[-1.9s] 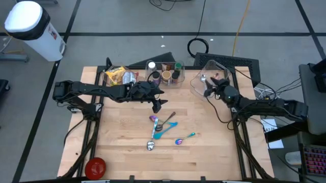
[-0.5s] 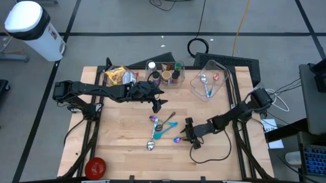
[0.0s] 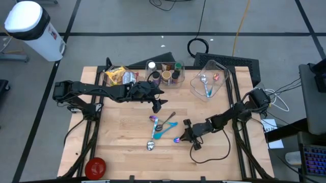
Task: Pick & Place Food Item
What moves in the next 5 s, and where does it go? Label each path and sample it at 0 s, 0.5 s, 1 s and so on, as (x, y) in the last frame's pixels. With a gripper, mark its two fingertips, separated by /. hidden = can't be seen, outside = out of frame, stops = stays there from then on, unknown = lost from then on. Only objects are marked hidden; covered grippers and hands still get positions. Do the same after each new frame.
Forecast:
small iridescent spoon: (184, 138) (185, 136) (192, 108) (205, 86) (209, 81) (205, 83) (201, 86) stops
robot's right gripper: (182, 138)/(181, 136) (181, 137)/(181, 137) (185, 117)/(185, 117) (205, 78)/(205, 78) (211, 76)/(211, 76) (209, 77)/(212, 76) (205, 79)/(210, 77) (200, 83)/(204, 80) (189, 109)/(189, 101) (169, 132)/(168, 125) (166, 131)/(165, 125)

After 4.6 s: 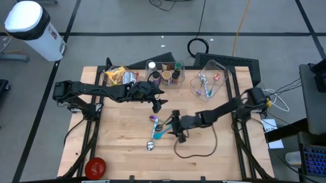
teal plastic spoon: (165, 131) (165, 131) (165, 131) (166, 132) (174, 133) (183, 127) (193, 111) (202, 83) (208, 78) (210, 80) (209, 86)
robot's right gripper: (167, 132)/(166, 125) (166, 130)/(165, 124) (169, 130)/(168, 127) (169, 130)/(169, 130) (174, 134)/(174, 133) (183, 127)/(183, 127) (192, 113)/(192, 112) (200, 83)/(201, 83) (209, 77)/(210, 77) (207, 79)/(211, 77) (192, 98)/(193, 92)

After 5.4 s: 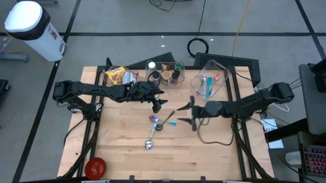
dark metal spoon: (165, 121) (165, 121) (164, 121) (174, 125) (176, 125) (176, 125) (182, 123) (188, 121) (197, 102) (205, 89) (212, 79)
robot's right gripper: (177, 118)/(177, 110) (171, 122)/(172, 115) (174, 125)/(174, 118) (181, 128)/(180, 122) (178, 130)/(176, 124) (184, 127)/(183, 124) (185, 126)/(185, 126) (186, 124)/(186, 124) (190, 104)/(190, 104) (207, 78)/(207, 78) (209, 79)/(209, 79)

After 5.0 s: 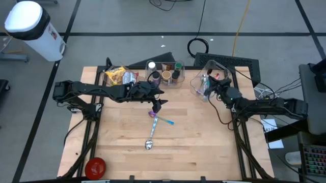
dark metal spoon: (212, 79) (206, 86) stops
silver spoon with blue patterned handle: (152, 134) (152, 134) (152, 134) (152, 134) (151, 134) (151, 134) (156, 136) (166, 141) stops
robot's right gripper: (209, 79)/(209, 79) (209, 80)/(213, 78) (197, 87)/(200, 83) (182, 115)/(182, 108) (159, 133)/(158, 126) (151, 132)/(150, 126) (161, 135)/(159, 129) (164, 140)/(162, 134) (166, 147)/(163, 141) (163, 144)/(161, 138) (164, 142)/(163, 140)

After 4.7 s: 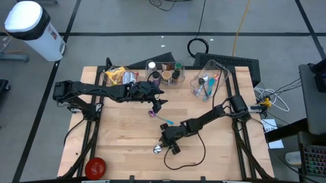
silver spoon with blue patterned handle: (167, 142) (170, 140) (174, 138) (187, 125) (200, 100) (208, 85) (212, 78) (212, 82) (211, 88) stops
robot's right gripper: (164, 143)/(161, 138) (163, 141)/(163, 140) (168, 140)/(168, 140) (181, 126)/(181, 126) (194, 98)/(194, 98) (207, 75)/(207, 74) (207, 73)/(208, 73) (206, 74)/(209, 73) (204, 75)/(209, 73) (187, 95)/(189, 88) (168, 117)/(169, 110)

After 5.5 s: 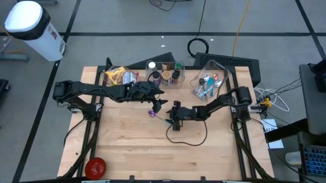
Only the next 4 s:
purple spoon with blue-tipped handle: (160, 118) (160, 119) (158, 119) (157, 119) (156, 119) (171, 122) (185, 120) (195, 107) (201, 96)
robot's right gripper: (166, 119)/(166, 113) (160, 120)/(161, 114) (159, 121)/(160, 115) (158, 122)/(159, 117) (167, 122)/(167, 122) (173, 124)/(173, 124) (184, 122)/(184, 122) (191, 108)/(191, 108) (198, 90)/(198, 90)

